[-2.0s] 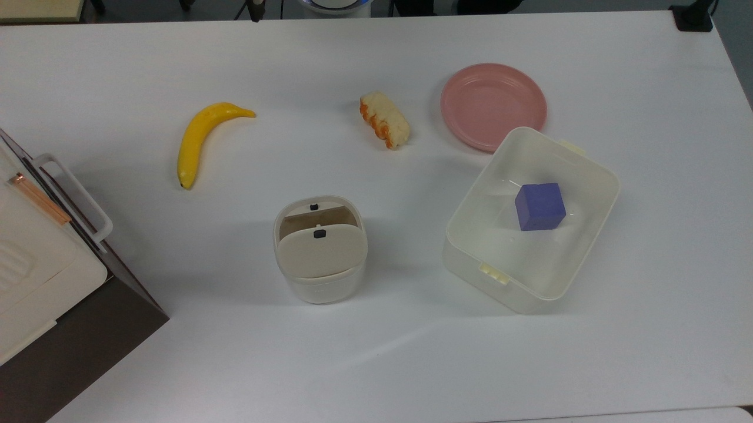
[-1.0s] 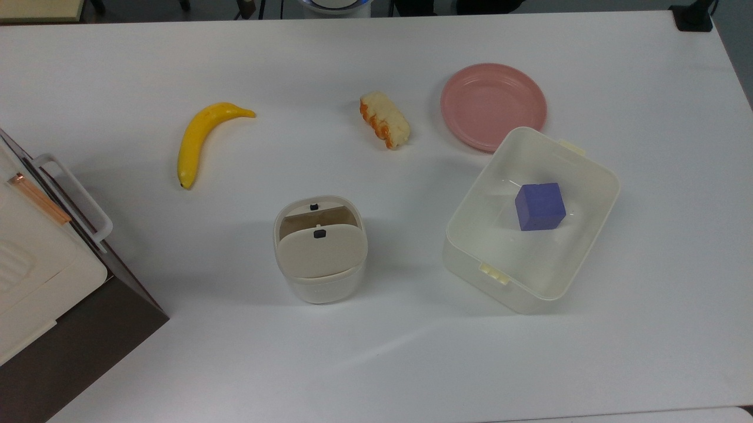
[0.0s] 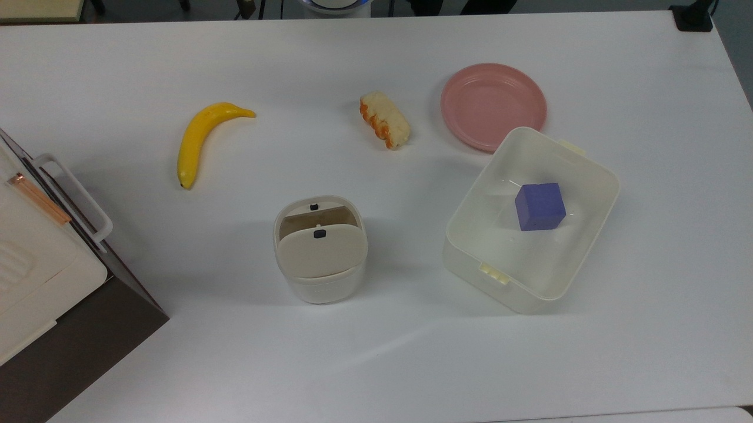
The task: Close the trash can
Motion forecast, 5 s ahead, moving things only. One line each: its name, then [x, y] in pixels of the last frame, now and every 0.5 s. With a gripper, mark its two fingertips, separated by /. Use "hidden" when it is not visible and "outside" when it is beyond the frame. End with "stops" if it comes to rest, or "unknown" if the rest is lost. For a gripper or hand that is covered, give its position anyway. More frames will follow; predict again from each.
gripper: [189, 1]/[248, 18] [189, 1]/[248, 18] [189, 1]/[248, 18] outside/[238, 18] [223, 28]/[268, 38] [265, 109]/[266, 109] [271, 202]/[271, 202] [284, 232]/[284, 232] [303, 255]/[304, 255] [299, 255]/[299, 255] [292, 246]/[292, 247]

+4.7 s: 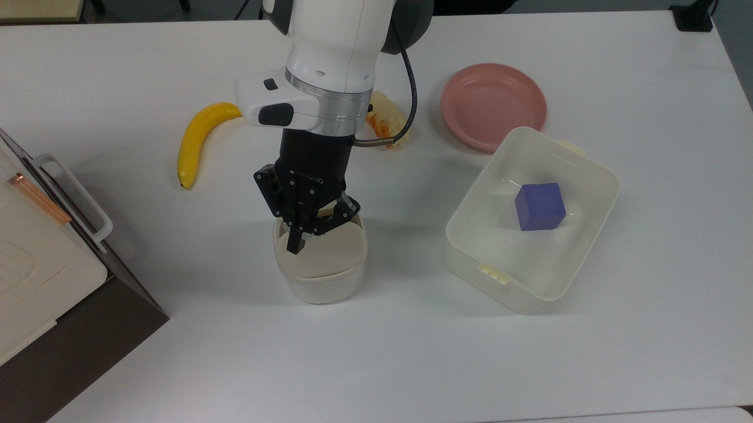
white lidded trash can: [321, 249] [321, 249] [321, 249] [325, 244] [329, 238] stops
gripper: [295, 251]/[296, 251] [296, 246]/[296, 246] [302, 242]/[302, 242] [309, 232]/[309, 232] [322, 217]/[323, 218] [324, 211]/[324, 212] [324, 207]/[324, 207] [313, 197]/[314, 198] [277, 92]/[277, 92] outside outside

